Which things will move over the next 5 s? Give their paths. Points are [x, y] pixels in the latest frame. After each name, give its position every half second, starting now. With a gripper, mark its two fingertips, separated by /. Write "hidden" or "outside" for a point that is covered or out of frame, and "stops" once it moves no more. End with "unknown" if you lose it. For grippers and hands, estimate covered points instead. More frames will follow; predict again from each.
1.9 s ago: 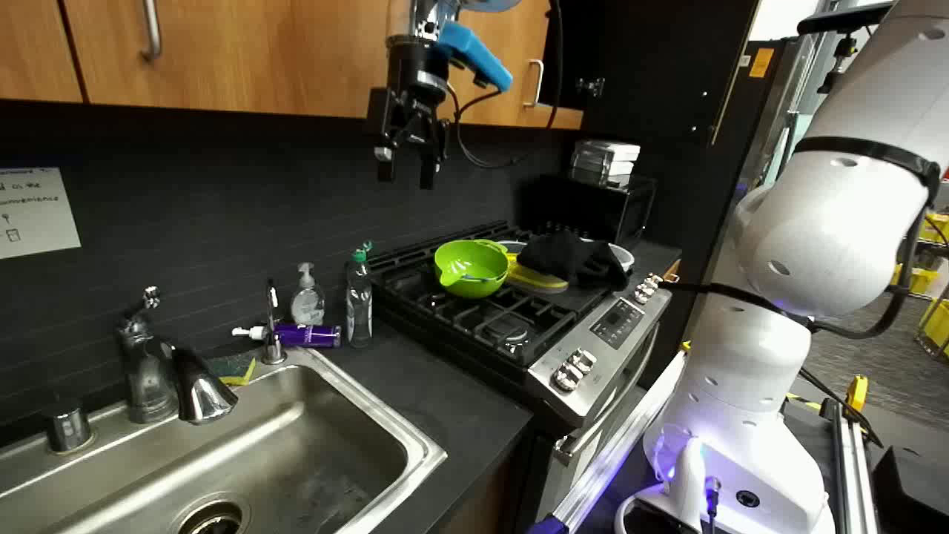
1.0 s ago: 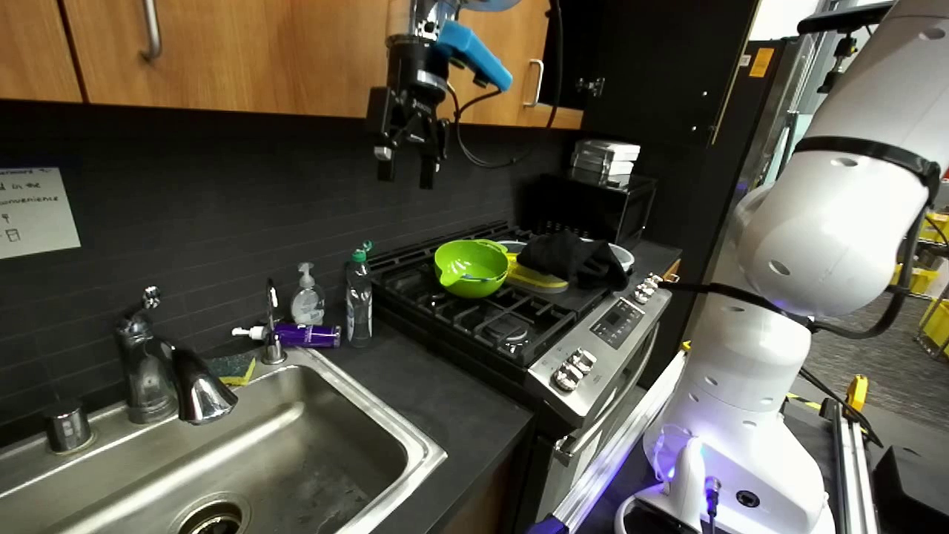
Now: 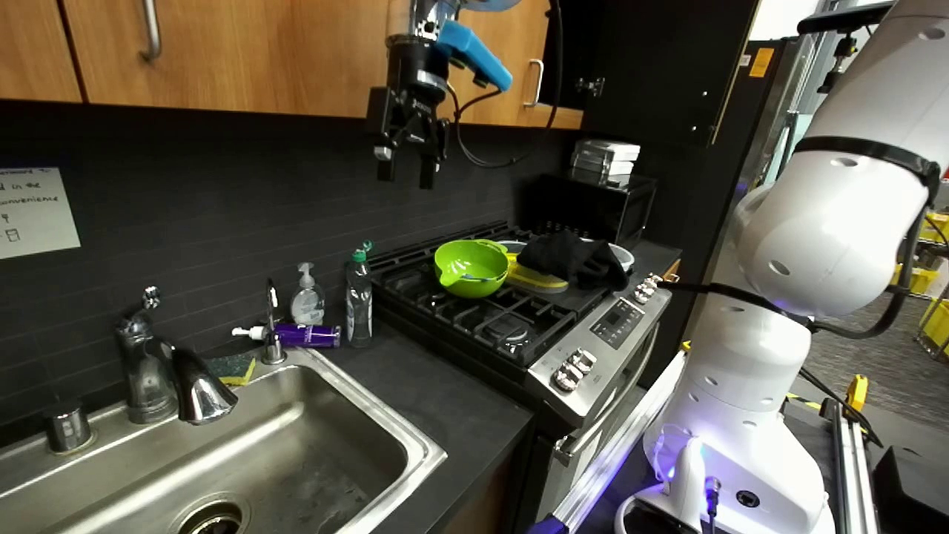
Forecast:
gripper: [424, 191]/[387, 183] [424, 191]/[387, 183] [442, 193]/[404, 192] [478, 214]/[440, 215] [515, 244]/[476, 246] [516, 260]/[477, 262] [498, 268]/[459, 268] [495, 270]/[455, 270] [486, 264]/[443, 259] [492, 280]/[450, 268] [511, 262]/[475, 246]

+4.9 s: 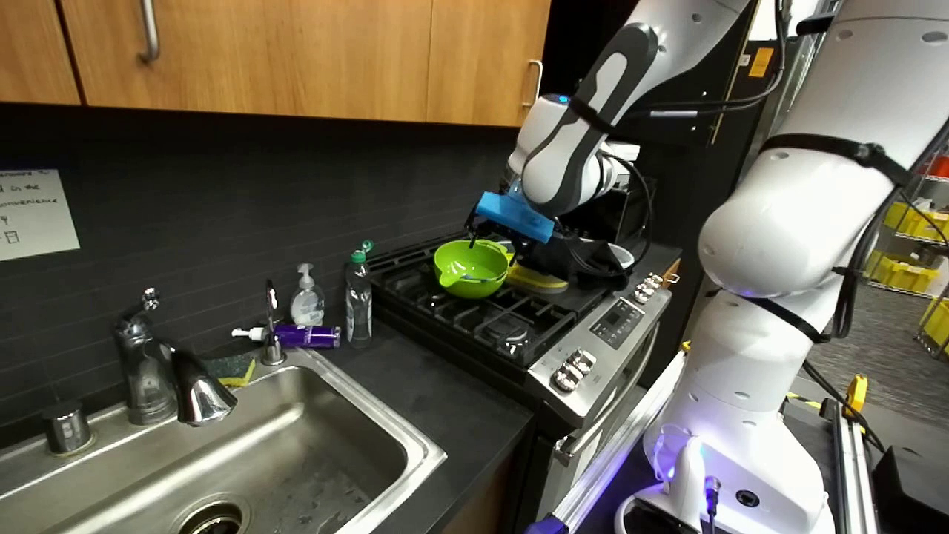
gripper: [508, 265]/[471, 249] [478, 282]/[438, 266] [482, 276]/[439, 260] [526, 256]/[490, 239] [520, 258]/[482, 244] [525, 263]/[488, 252] [522, 263]/[486, 255] [496, 256]/[461, 243] [497, 263]/[461, 251] [496, 246]/[462, 233] [499, 262]/[464, 253]

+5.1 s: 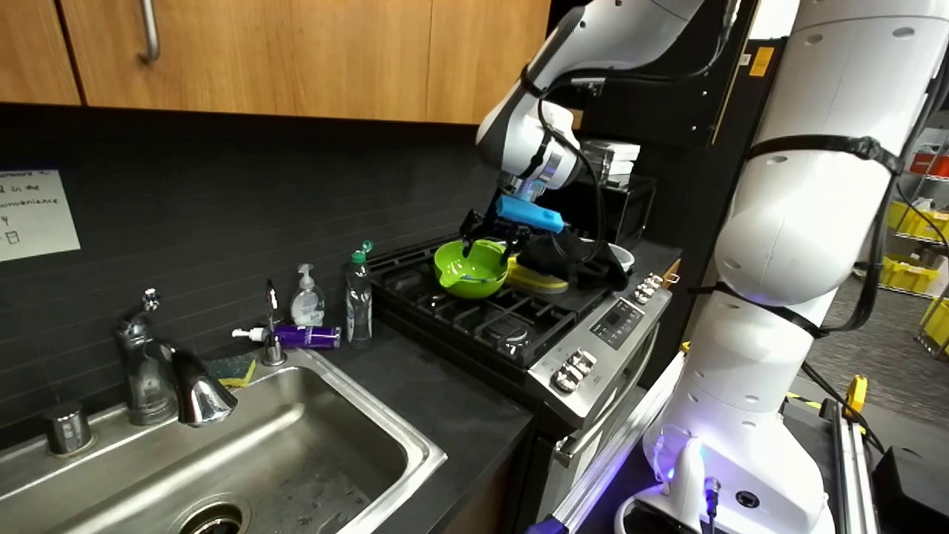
gripper: [500, 265]/[466, 257] [523, 275]/[493, 271] [525, 272]/[497, 270] [508, 271]/[477, 265] [503, 272]/[472, 267] [501, 275]/[470, 272] [498, 276]/[467, 273] [498, 277]/[467, 274] [496, 277]/[465, 274] stops

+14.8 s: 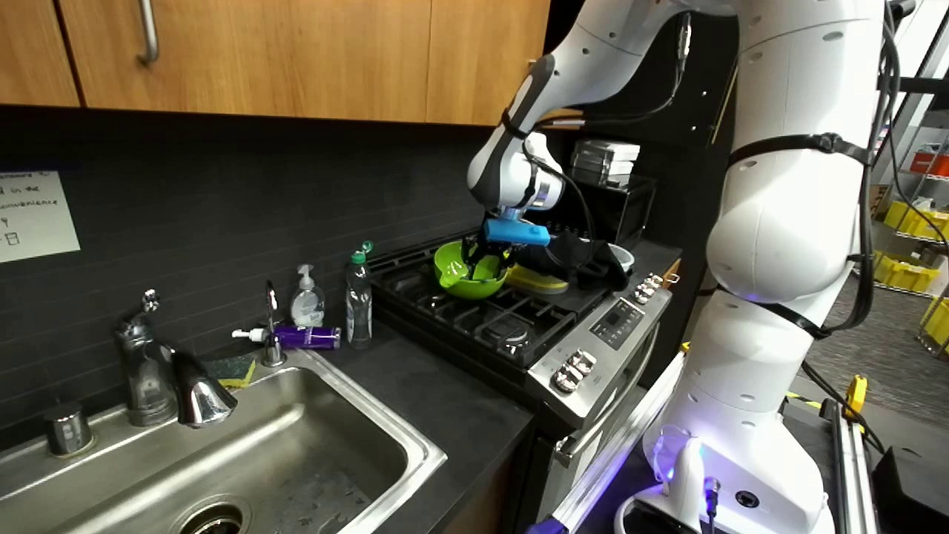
fork with blue handle: [477, 282] [477, 282] [478, 281] [479, 280] [480, 280] [482, 276] [483, 273] [480, 265] [471, 252] [453, 244] [439, 241]
gripper: [494, 280]/[470, 278] [495, 280]/[471, 279] [489, 282]/[477, 282] [486, 282]/[479, 282] [487, 282]/[480, 282] [494, 275]/[487, 274] [495, 273]/[488, 271] [490, 267]/[482, 264] [482, 249]/[475, 246] [453, 229]/[446, 224] [443, 234]/[437, 229]

